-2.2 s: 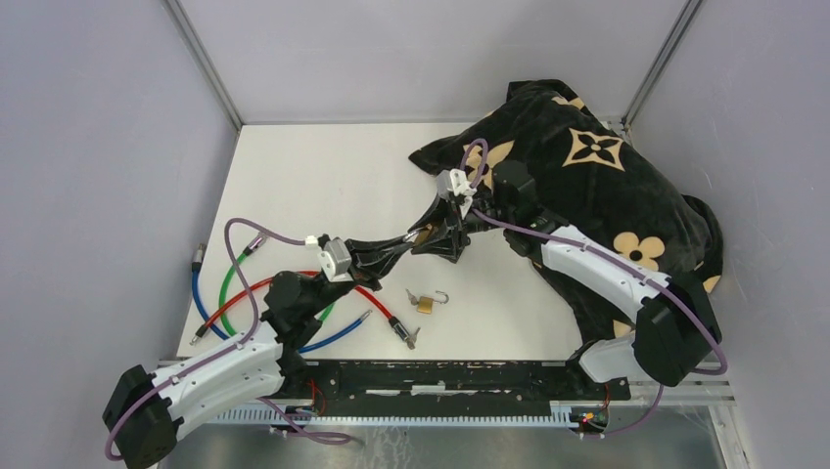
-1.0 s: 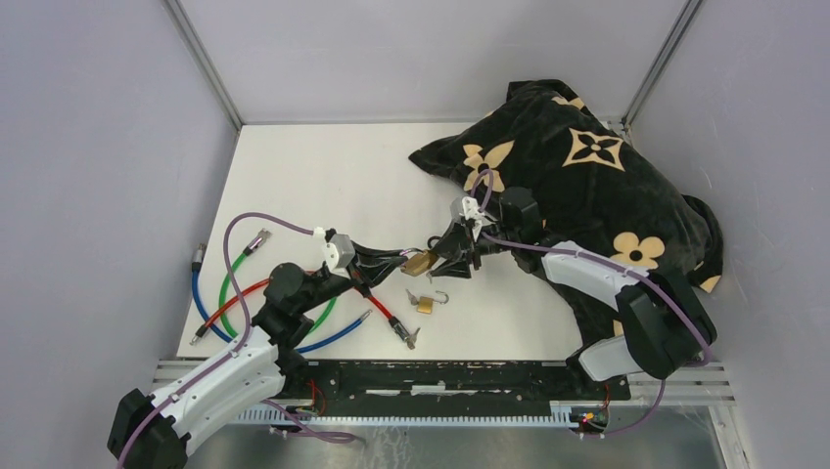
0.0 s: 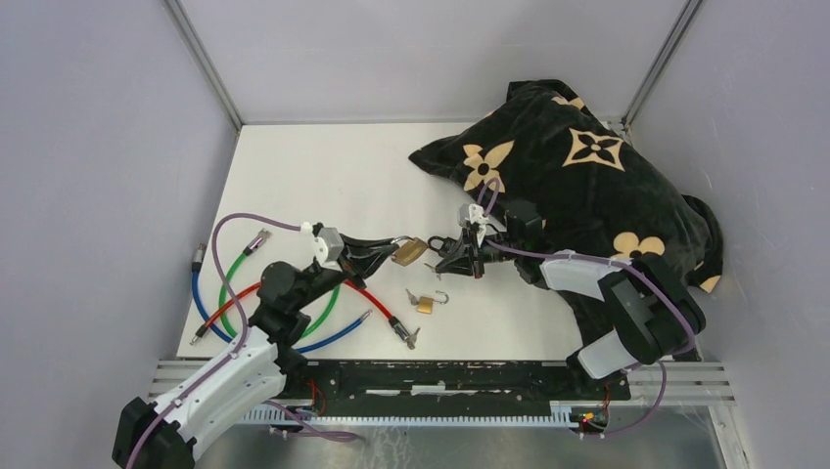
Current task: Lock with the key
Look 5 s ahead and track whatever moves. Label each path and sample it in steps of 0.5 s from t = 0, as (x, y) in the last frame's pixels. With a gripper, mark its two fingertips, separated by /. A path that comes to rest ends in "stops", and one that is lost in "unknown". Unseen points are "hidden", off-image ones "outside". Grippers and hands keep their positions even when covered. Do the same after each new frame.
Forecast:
large brass padlock: (409, 250) (403, 244) hidden hidden (396, 238) stops
silver keys of large padlock: (433, 268) (445, 267) hidden (434, 225) (420, 225) (415, 231) stops
robot's left gripper: (397, 242)/(397, 242) (397, 238)/(397, 238) (400, 238)/(400, 238) (406, 234)/(406, 238) (411, 240)/(406, 271) (388, 233)/(400, 269) (356, 230)/(382, 257) (328, 248)/(353, 277) (337, 253)/(358, 288) (346, 252)/(365, 288) (348, 254)/(366, 287)
robot's right gripper: (436, 269)/(436, 269) (446, 263)/(446, 263) (450, 236)/(450, 236) (438, 225)/(438, 225) (421, 222)/(421, 222) (418, 226)/(423, 223) (416, 274)/(427, 243) (430, 305)/(437, 268) (429, 320)/(432, 289) (423, 309)/(425, 296) (423, 312)/(426, 290)

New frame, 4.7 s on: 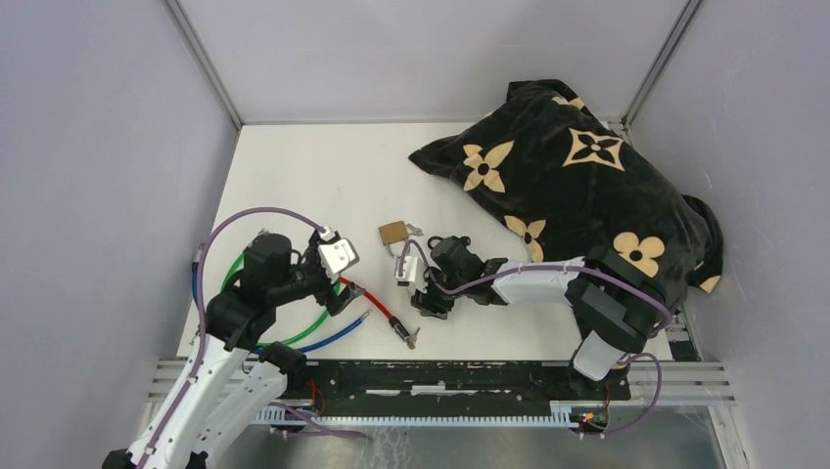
small brass padlock: hidden hidden (425, 308) (411, 308) (407, 303) (411, 299) (418, 294) (419, 291) (425, 276) (427, 273) (425, 279)
silver keys of small padlock: (412, 298) (412, 298) (416, 307) (402, 308) hidden hidden hidden hidden (412, 268) (411, 273) (410, 281)
robot's left gripper: (346, 254)/(365, 288) (349, 255)/(366, 287) (374, 270)/(378, 303) (412, 301)/(407, 320) (419, 296)/(415, 313) (419, 298)/(419, 300) (419, 293)/(419, 296) (422, 289)/(423, 292) (421, 280)/(422, 303) (417, 274)/(419, 306) (415, 264)/(420, 286)
robot's right gripper: (423, 312)/(425, 292) (424, 304)/(425, 297) (424, 310)/(424, 305) (414, 309)/(414, 301) (411, 304)/(411, 295) (414, 303)/(412, 292) (438, 297)/(436, 276) (427, 300)/(426, 290) (429, 286)/(429, 286) (437, 273)/(437, 273) (435, 284)/(435, 284)

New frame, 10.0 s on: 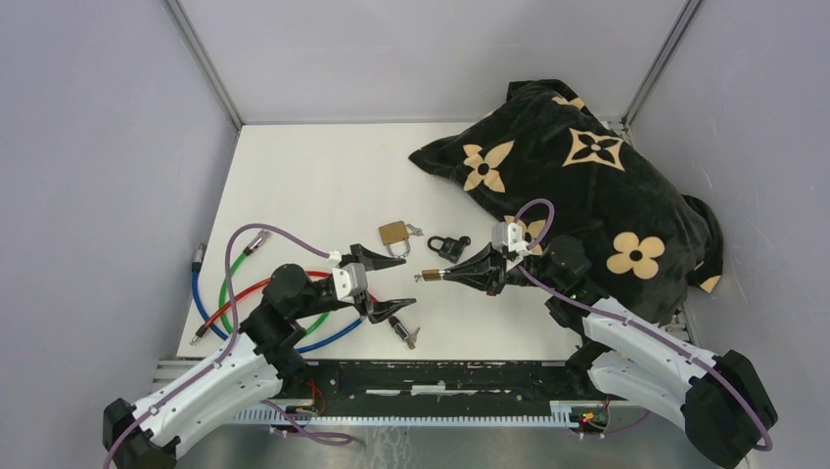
small brass padlock: (433, 275) (433, 281) (434, 282) (439, 279) (453, 269) (471, 279) (481, 295) stops
silver keys of small padlock: (418, 277) (418, 285) (419, 284) (410, 280) (418, 291) hidden (466, 326) stops
robot's left gripper: (407, 262)/(416, 297) (415, 273)/(419, 291) (419, 280)/(420, 284) (409, 276)/(410, 280) (414, 287)/(414, 291) (454, 301)/(453, 305) (467, 318)/(466, 321) (482, 319)/(471, 341) (464, 280)/(459, 317) (350, 225)/(379, 253) (283, 223)/(315, 219)
robot's right gripper: (443, 273)/(443, 273) (444, 278)/(444, 278) (444, 279)/(444, 279) (450, 276)/(450, 276) (459, 264)/(459, 263) (484, 291)/(484, 291) (486, 295)/(492, 292) (489, 297)/(498, 293) (484, 280)/(494, 273) (441, 267)/(448, 259) (382, 303)/(391, 283)

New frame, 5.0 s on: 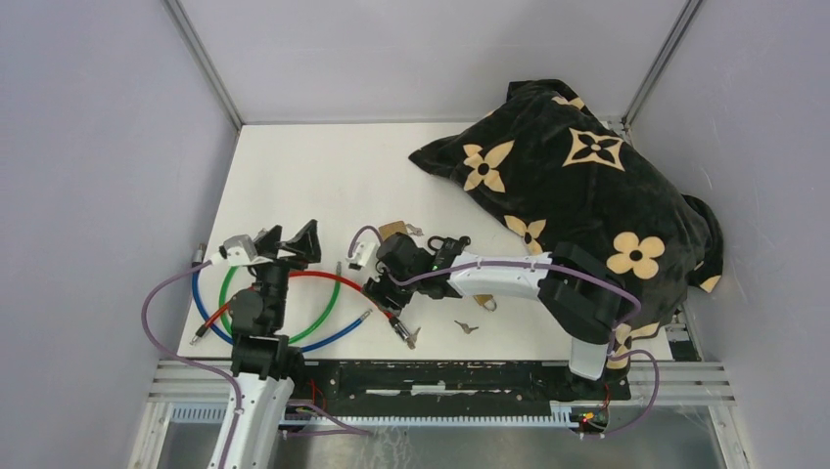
red cable lock: (306, 288) (313, 283) (320, 278) (329, 273) (343, 270) (350, 268) (359, 262) (359, 262) (360, 249) (371, 233) (383, 228)
robot's left gripper: (281, 224)/(312, 219) (271, 231)/(300, 221) (272, 230)/(302, 222) (329, 225)/(356, 248) (333, 241)/(349, 274) (341, 255)/(342, 258) (340, 231)/(341, 235) (343, 228)/(344, 232) (343, 225)/(345, 229) (354, 212)/(356, 216) (360, 228)/(367, 240)
robot's right gripper: (382, 305)/(391, 284) (384, 306)/(389, 292) (397, 290)/(397, 290) (425, 261)/(425, 260) (438, 259)/(438, 258) (431, 270)/(438, 254) (421, 285)/(424, 249) (414, 309)/(408, 278) (405, 285)/(404, 281) (426, 203)/(429, 200) (435, 197)/(439, 194)

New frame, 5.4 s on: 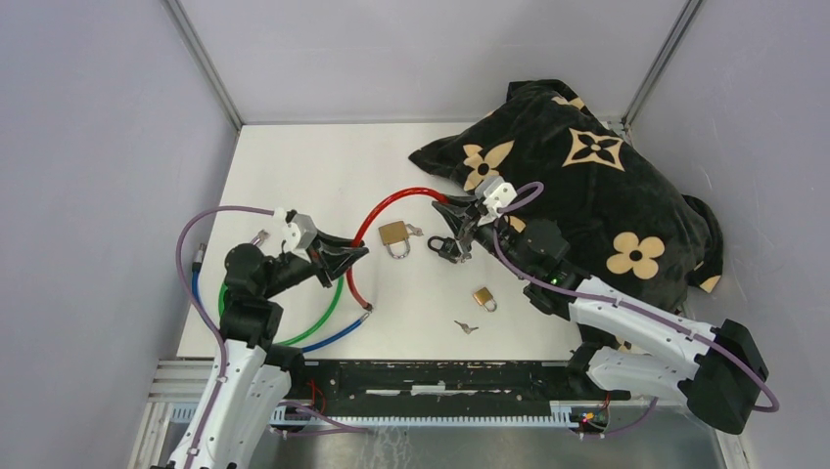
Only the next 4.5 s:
red cable lock: (392, 225) (384, 227) (378, 234) (380, 240) (381, 241) (389, 234) (398, 226) (403, 207) (407, 185) (410, 172)
robot's left gripper: (365, 244)/(368, 247) (361, 234)/(362, 235) (356, 226)/(357, 228) (356, 228)/(357, 229) (356, 229)/(357, 230) (358, 231)/(358, 233) (369, 252)/(373, 262) (365, 262)/(370, 274) (359, 253)/(368, 269) (334, 218)/(355, 240)
robot's right gripper: (437, 197)/(440, 194) (423, 230)/(437, 202) (425, 270)/(424, 237) (429, 273)/(428, 245) (433, 277)/(431, 252) (432, 252)/(433, 249) (438, 212)/(440, 209) (439, 198)/(441, 195) (440, 194)/(442, 191) (438, 202)/(440, 198)

